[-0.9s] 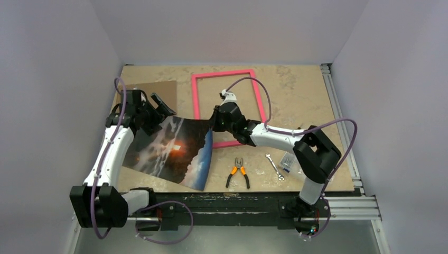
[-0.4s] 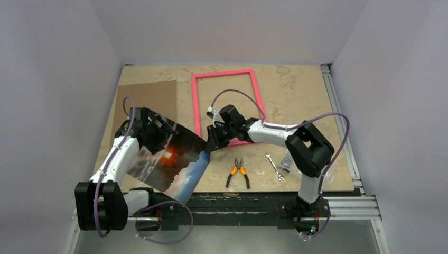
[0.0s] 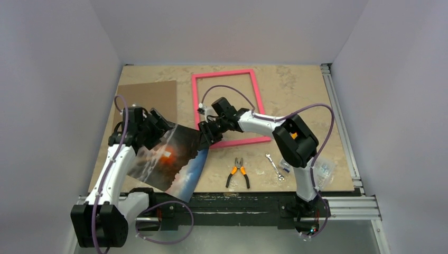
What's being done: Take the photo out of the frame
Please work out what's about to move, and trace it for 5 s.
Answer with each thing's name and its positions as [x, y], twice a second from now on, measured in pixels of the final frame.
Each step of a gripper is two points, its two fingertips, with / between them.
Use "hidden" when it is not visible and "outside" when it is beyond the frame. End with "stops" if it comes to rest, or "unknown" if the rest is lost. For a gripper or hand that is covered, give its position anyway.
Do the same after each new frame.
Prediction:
sunset photo: [167, 156] [166, 153] [173, 145] [180, 137] [188, 129] [190, 125] [190, 124] [192, 126] [191, 130] [171, 130] [157, 127]
robot's left gripper: [161, 140]/[173, 126] [158, 135]/[171, 122] [157, 129]/[170, 116] [158, 127]/[171, 114] [178, 153]/[188, 140] [183, 163]/[187, 146] [181, 151]/[182, 145] [181, 149]/[181, 148] [165, 137]/[166, 136] [142, 119]/[142, 119] [127, 113]/[128, 113]
robot's right gripper: [199, 149]/[204, 147] [196, 142]/[199, 141] [206, 116]/[207, 116] [214, 97]/[214, 98] [218, 104]/[218, 104] [220, 101]/[220, 102] [219, 100]/[219, 101] [219, 106]/[219, 107] [222, 143]/[231, 144] [242, 146]/[254, 143] [248, 152]/[260, 149]

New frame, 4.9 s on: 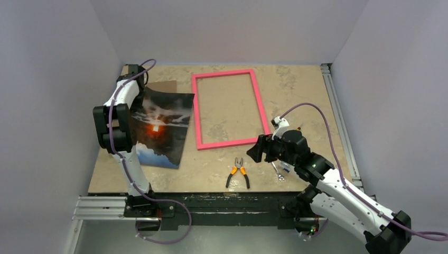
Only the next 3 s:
sunset photo: [158, 128] [150, 124] [147, 120] stops
robot's left gripper: [130, 113]/[130, 113] [120, 113]/[120, 113] [118, 109]/[119, 109] [115, 111]/[116, 110] [102, 108]/[118, 107] [165, 78]/[185, 80] [128, 63]/[155, 70]
robot's right gripper: [247, 152]/[260, 149] [249, 153]/[262, 150] [250, 153]/[262, 151] [250, 154]/[262, 152] [250, 155]/[263, 153] [265, 137]/[284, 137] [315, 97]/[344, 101]

